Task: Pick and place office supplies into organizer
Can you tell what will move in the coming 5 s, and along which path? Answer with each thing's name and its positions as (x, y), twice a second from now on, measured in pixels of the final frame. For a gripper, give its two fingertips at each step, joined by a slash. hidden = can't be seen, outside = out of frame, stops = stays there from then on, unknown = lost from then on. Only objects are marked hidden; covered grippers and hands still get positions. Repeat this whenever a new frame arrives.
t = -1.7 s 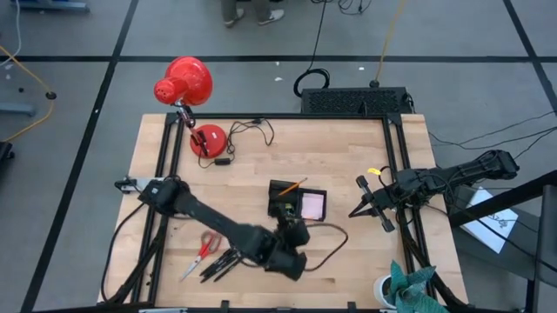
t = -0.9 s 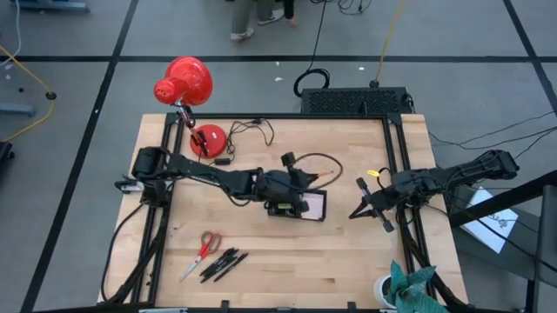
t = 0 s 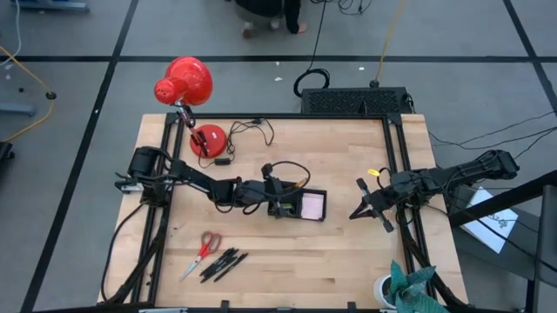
robot's left gripper: (296, 185)/(296, 187) (300, 185)/(302, 192) (289, 187)/(292, 199) (267, 244)/(266, 246) (243, 230)/(243, 230) (238, 221)/(238, 222) (219, 211)/(219, 211) (218, 224)/(218, 225) (232, 210)/(232, 210) stops
robot's right gripper: (350, 218)/(350, 218) (350, 218)/(350, 218) (351, 219)/(351, 219) (354, 222)/(354, 222) (348, 207)/(348, 207) (343, 186)/(343, 186) (350, 191)/(350, 191) (348, 192)/(348, 192) stops

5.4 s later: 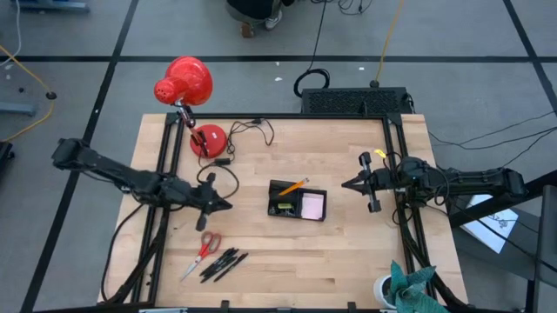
robot's left gripper: (233, 207)/(233, 209) (215, 221)/(214, 223) (215, 230)/(213, 241) (219, 231)/(218, 240) (219, 233)/(218, 242) (221, 244)/(221, 244) (222, 241)/(222, 241) (218, 235)/(218, 238) (201, 233)/(201, 238) stops

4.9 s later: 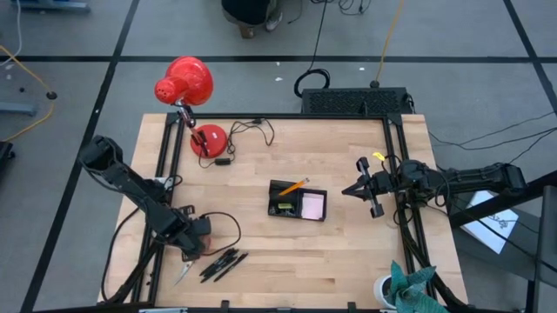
red-handled scissors: (193, 256) (200, 255) (213, 244) (233, 219) (255, 189) (271, 172) (278, 174) (285, 177) (288, 181) (291, 184) (291, 185)
robot's left gripper: (197, 236)/(198, 240) (202, 236)/(202, 236) (217, 225)/(217, 225) (240, 201)/(240, 202) (261, 162)/(261, 162) (268, 155)/(268, 155) (269, 152)/(270, 152) (286, 162)/(286, 162) (295, 170)/(295, 170) stops

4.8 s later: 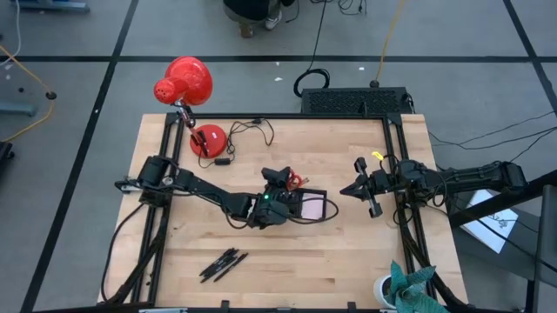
yellow pencil: (294, 187) (294, 187) hidden hidden hidden hidden hidden (284, 197) stops
robot's left gripper: (289, 169)/(289, 169) (295, 174)/(295, 174) (296, 178)/(296, 178) (296, 180)/(296, 184) (293, 178)/(292, 185) (249, 214)/(247, 225) (231, 241)/(231, 251) (237, 243)/(237, 253) (242, 249)/(242, 260) (241, 259)/(242, 269) (244, 254)/(246, 266)

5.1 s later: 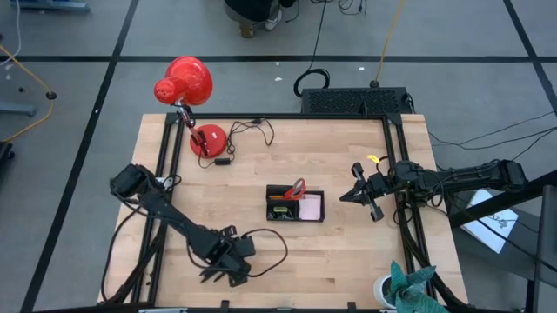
robot's left gripper: (243, 253)/(246, 265) (243, 254)/(244, 266) (247, 266)/(247, 279) (243, 262)/(243, 275) (243, 262)/(243, 273) (247, 267)/(247, 268) (257, 265)/(257, 266) (272, 228)/(272, 229) (297, 200)/(297, 201) (291, 189)/(291, 190) (292, 195)/(292, 195)

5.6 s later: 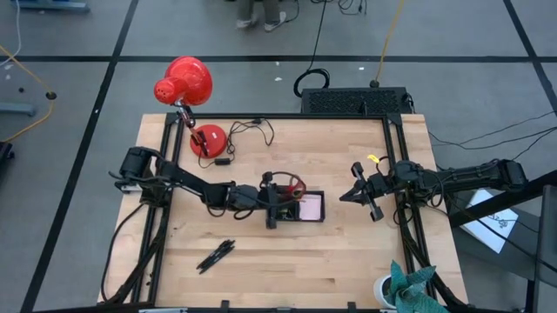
black pen: (213, 255) hidden hidden hidden (213, 255) hidden hidden hidden (242, 222) (281, 199) (286, 181)
robot's left gripper: (293, 193)/(294, 205) (276, 204)/(276, 219) (228, 236)/(231, 248) (224, 238)/(228, 248) (221, 233)/(225, 243) (219, 235)/(224, 246) (217, 236)/(220, 242) (228, 239)/(228, 240) (248, 217)/(249, 219) (284, 202)/(284, 205) (297, 181)/(297, 184)

